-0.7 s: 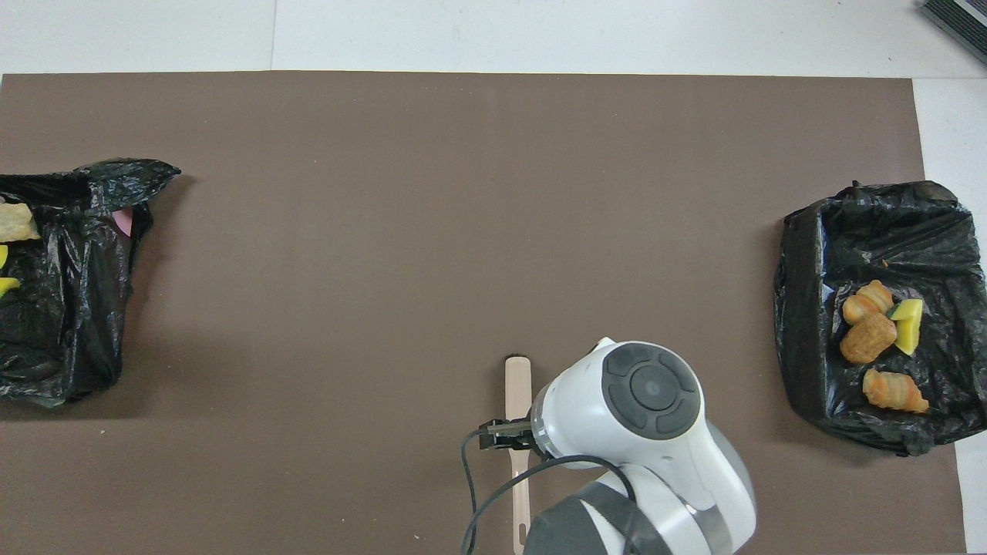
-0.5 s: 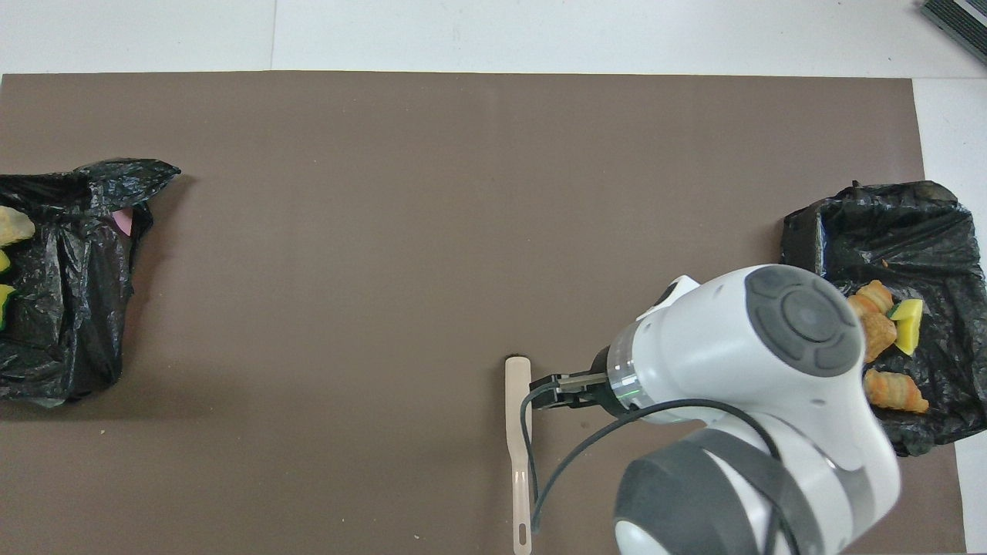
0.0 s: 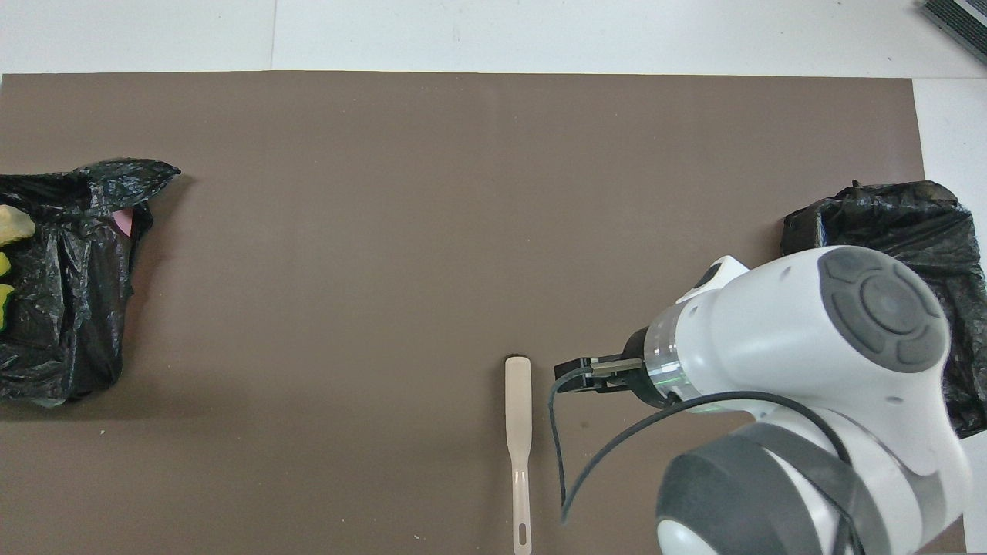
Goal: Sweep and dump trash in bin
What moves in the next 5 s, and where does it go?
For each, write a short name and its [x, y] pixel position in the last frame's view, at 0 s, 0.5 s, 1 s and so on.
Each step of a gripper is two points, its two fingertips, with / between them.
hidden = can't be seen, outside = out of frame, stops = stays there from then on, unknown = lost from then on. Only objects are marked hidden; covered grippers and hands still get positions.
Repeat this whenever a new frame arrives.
beige dustpan: hidden hidden [156, 184] [248, 169] [370, 173] [441, 181] [486, 201] stops
robot's left gripper: outside outside [66, 280]/[43, 263] [232, 279]/[206, 271] [356, 277]/[334, 271] [456, 286]/[436, 281] [484, 290]/[465, 289] [500, 287]/[448, 284] [456, 248]/[395, 250] [352, 210]/[284, 212] [226, 217]/[150, 212]
robot's right gripper: [684, 344]/[609, 347] [865, 274]/[782, 262] outside/[900, 267] outside/[910, 282] stops

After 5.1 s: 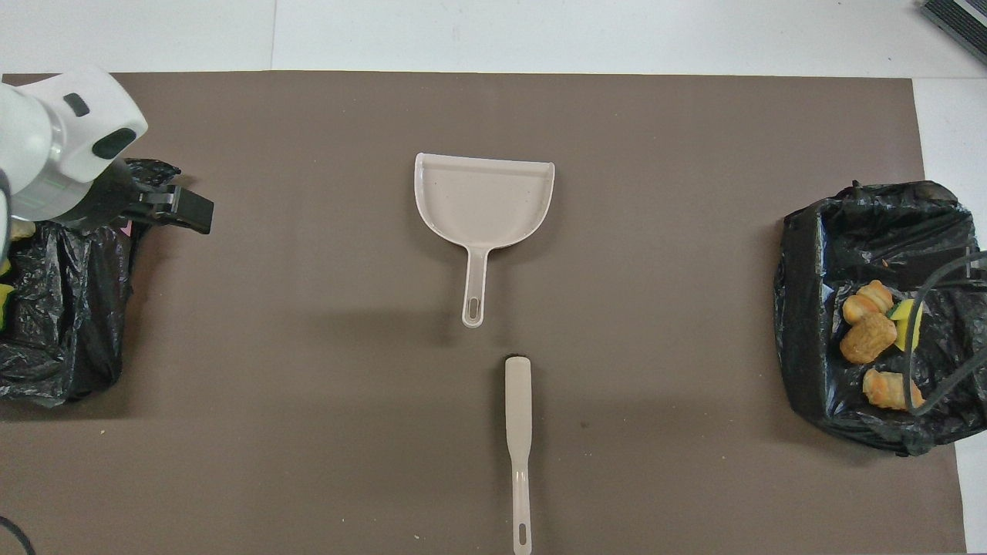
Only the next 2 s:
robot's left gripper: [202, 223]/[125, 218] [112, 271]/[27, 264] [98, 296]/[11, 287] stops

